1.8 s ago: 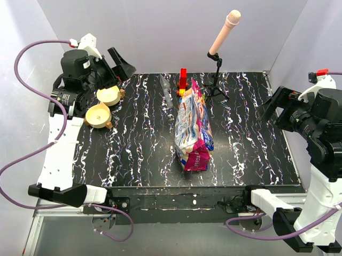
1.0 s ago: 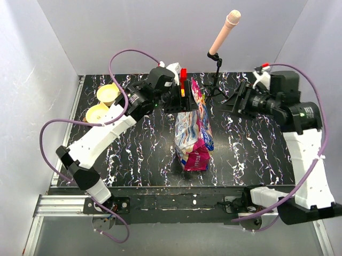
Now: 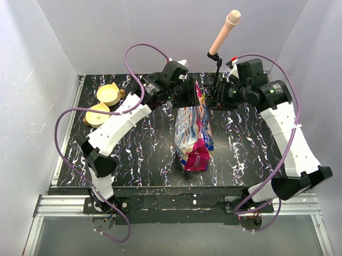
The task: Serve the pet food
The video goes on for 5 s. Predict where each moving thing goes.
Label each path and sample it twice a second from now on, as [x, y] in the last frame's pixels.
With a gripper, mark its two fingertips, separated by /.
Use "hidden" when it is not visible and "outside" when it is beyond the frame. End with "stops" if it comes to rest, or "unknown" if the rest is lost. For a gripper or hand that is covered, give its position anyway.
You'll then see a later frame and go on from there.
robot's left gripper: [190, 105]/[199, 104] [192, 105]/[196, 105] [195, 106]/[196, 106] [195, 106]/[196, 106] [195, 106]/[196, 105] [195, 106]/[196, 106] [192, 107]/[194, 107] [193, 109]/[195, 108] [186, 110]/[196, 108] [184, 104]/[191, 102] [186, 104]/[192, 103]
robot's right gripper: [206, 106]/[212, 108] [202, 107]/[206, 108] [197, 105]/[202, 106] [194, 109]/[198, 110] [197, 109]/[200, 109] [196, 110]/[200, 111] [195, 111]/[197, 111] stops

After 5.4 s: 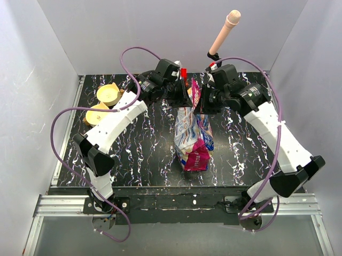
robot's left gripper: [191, 106]/[193, 105] [195, 104]/[196, 104] [196, 104]/[197, 104] [194, 106]/[195, 106] [193, 105]/[194, 105] [197, 103]/[198, 103] [200, 104]/[201, 103] [200, 104]/[201, 103] [194, 108]/[199, 106] [198, 107]/[199, 106] [198, 107]/[199, 106]
robot's right gripper: [194, 111]/[196, 111] [196, 104]/[203, 105] [197, 97]/[203, 99] [193, 100]/[195, 101] [203, 101]/[205, 102] [203, 105]/[209, 107] [199, 110]/[204, 113] [201, 110]/[203, 111] [198, 111]/[200, 111] [199, 110]/[202, 111] [198, 108]/[201, 109]

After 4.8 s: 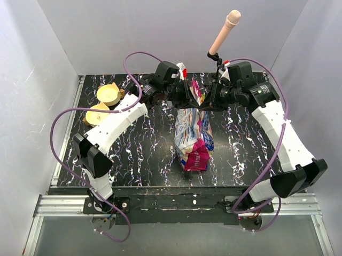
robot's left gripper: [199, 106]/[199, 106] [196, 108]/[197, 107] [194, 107]/[195, 107] [196, 108]/[196, 108] [194, 106]/[195, 106] [190, 110]/[203, 105] [194, 111]/[211, 105] [182, 104]/[197, 101] [181, 105]/[198, 99] [195, 112]/[200, 110] [197, 109]/[198, 109]
robot's right gripper: [199, 107]/[202, 108] [197, 110]/[200, 111] [197, 109]/[200, 109] [202, 110]/[204, 110] [212, 116]/[214, 115] [202, 111]/[204, 111] [216, 118]/[221, 119] [190, 108]/[194, 109] [205, 107]/[212, 109] [200, 127]/[206, 128] [200, 129]/[206, 129]

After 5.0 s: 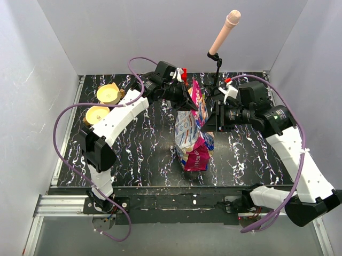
robot's left gripper: [197, 109]/[198, 109] [197, 109]/[198, 109] [197, 109]/[198, 109] [197, 110]/[198, 109] [197, 110]/[198, 109] [197, 110]/[198, 109] [197, 110]/[198, 109] [197, 110]/[197, 109] [197, 110]/[197, 109] [192, 111]/[202, 104] [199, 126]/[203, 124]
robot's right gripper: [200, 129]/[206, 129] [199, 127]/[205, 126] [199, 127]/[203, 127] [199, 126]/[205, 126] [199, 131]/[204, 131] [201, 132]/[204, 132] [197, 130]/[203, 130] [196, 133]/[201, 132] [198, 135]/[204, 134] [197, 139]/[199, 139] [198, 137]/[199, 137]

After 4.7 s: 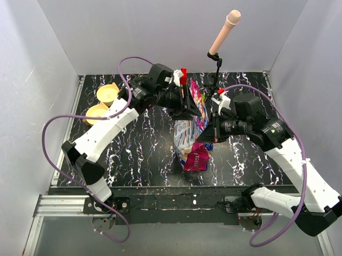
robot's left gripper: [193, 118]/[201, 114] [197, 127]/[202, 126] [195, 126]/[200, 124] [191, 124]/[196, 122] [195, 125]/[199, 124] [197, 126]/[198, 126] [197, 127]/[198, 126] [192, 126]/[198, 123] [196, 126]/[199, 124] [198, 127]/[202, 125] [199, 126]/[201, 125]

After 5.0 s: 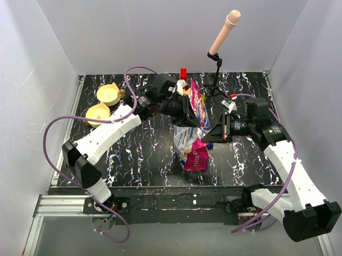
robot's left gripper: [199, 126]/[201, 125] [200, 126]/[201, 126] [199, 126]/[200, 125] [197, 125]/[198, 125] [191, 125]/[192, 125] [192, 125]/[193, 124] [195, 125]/[196, 124] [195, 125]/[196, 124] [194, 125]/[195, 125] [194, 126]/[195, 125] [191, 126]/[192, 126]
robot's right gripper: [202, 138]/[202, 139] [201, 138]/[202, 139] [199, 132]/[200, 133] [198, 127]/[199, 127] [202, 131]/[203, 131] [194, 118]/[199, 119] [195, 130]/[197, 130] [194, 135]/[198, 135] [195, 138]/[197, 138] [194, 134]/[197, 134] [197, 133]/[198, 134]

